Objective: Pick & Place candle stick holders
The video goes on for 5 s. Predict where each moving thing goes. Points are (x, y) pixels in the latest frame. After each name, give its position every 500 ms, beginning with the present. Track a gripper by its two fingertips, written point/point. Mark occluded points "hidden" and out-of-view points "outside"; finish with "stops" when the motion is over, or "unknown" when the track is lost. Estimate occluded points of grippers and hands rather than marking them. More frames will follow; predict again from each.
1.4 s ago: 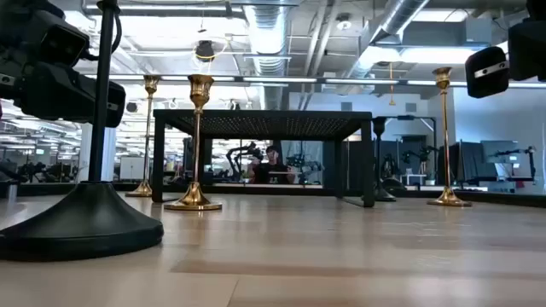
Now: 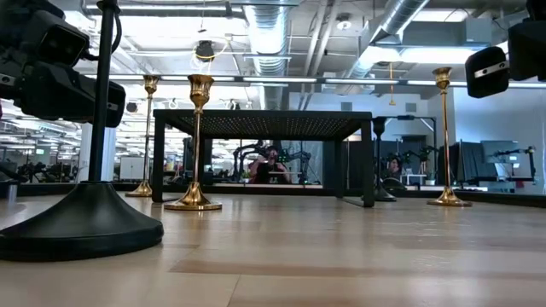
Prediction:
robot's left gripper: (103, 113)/(103, 113) (103, 113)/(103, 113) (103, 113)/(103, 113) (103, 113)/(103, 113) (105, 110)/(104, 109) (106, 108)/(105, 108) (107, 105)/(106, 105) (109, 100)/(108, 100) (118, 75)/(117, 75) (154, 87)/(154, 87) (169, 90)/(169, 90)
robot's right gripper: (514, 33)/(514, 33) (514, 33)/(514, 33) (514, 33)/(514, 33) (514, 33)/(514, 33) (514, 33)/(514, 33) (514, 33)/(514, 33) (513, 29)/(513, 29) (513, 14)/(512, 14) (512, 14)/(512, 14) (486, 27)/(486, 27) (486, 29)/(486, 29)

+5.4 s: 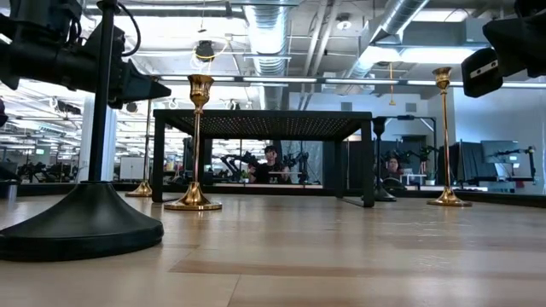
robot's left gripper: (170, 95)/(170, 95) (175, 78)/(175, 78) (174, 74)/(174, 74) stops
robot's right gripper: (486, 30)/(486, 30) (471, 37)/(471, 37) (439, 60)/(439, 60) (444, 34)/(444, 34) (406, 4)/(406, 4) (377, 18)/(377, 18) (422, 29)/(422, 29) (447, 52)/(447, 52) (472, 105)/(472, 105) (465, 98)/(465, 98) (459, 98)/(459, 99)

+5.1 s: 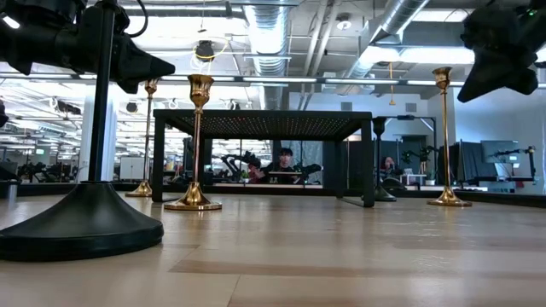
gold candlestick holder: (446, 137) (446, 137) (446, 137) (445, 137) (436, 98) (393, 37) (334, 22) (306, 33) (286, 52) (281, 59) (281, 63)
robot's right gripper: (459, 101)/(460, 102) (445, 113)/(456, 117) (433, 105)/(443, 108) (436, 105)/(437, 106) (426, 64)/(426, 64) outside outside outside (287, 26)/(287, 26) (279, 35)/(279, 35) (277, 46)/(277, 46)

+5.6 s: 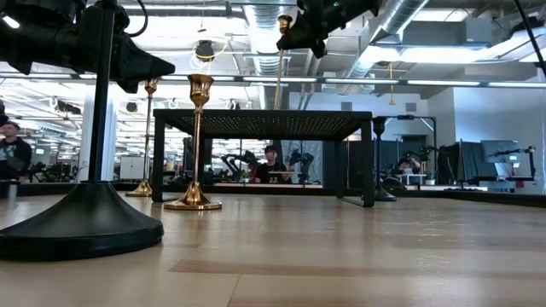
gold candlestick holder: (280, 68) (282, 66) (292, 65) (303, 68) stops
robot's right gripper: (277, 47)/(277, 47) (278, 46)/(278, 46) (291, 41)/(291, 41) (299, 50)/(299, 50) (298, 50)/(298, 50) (299, 50)/(300, 52) (314, 29)/(316, 36) (370, 21)/(372, 31) (410, 60)/(412, 64) (424, 100)/(428, 102) (392, 127)/(397, 126)

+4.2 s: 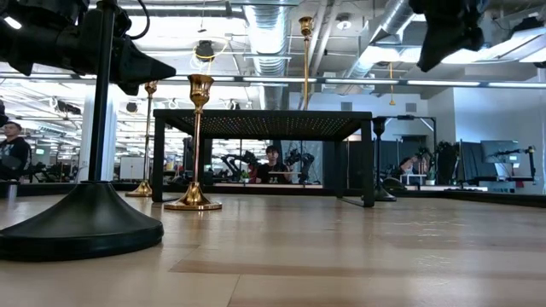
robot's right gripper: (419, 68)/(422, 72) (424, 124)/(428, 124) (390, 126)/(396, 125) (399, 147)/(404, 144) (416, 119)/(416, 119) (410, 117)/(410, 117) (405, 134)/(405, 134) (406, 136)/(406, 136) (408, 138)/(408, 138) (401, 140)/(405, 142) (381, 140)/(389, 143)

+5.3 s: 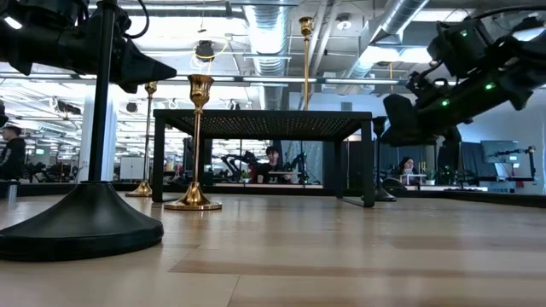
black candlestick holder: (379, 159) (379, 159) (378, 159) (382, 142) (397, 99) (390, 67) (364, 55) (329, 52) (288, 53) (272, 58) (266, 64)
robot's right gripper: (378, 142)/(387, 145) (370, 148)/(384, 154) (366, 147)/(375, 150) (368, 139)/(369, 139) (394, 93)/(394, 93) (385, 51)/(385, 51) (357, 36)/(357, 36) (328, 28)/(328, 28) (279, 35)/(279, 35) (267, 45)/(267, 45) (267, 42)/(267, 42)

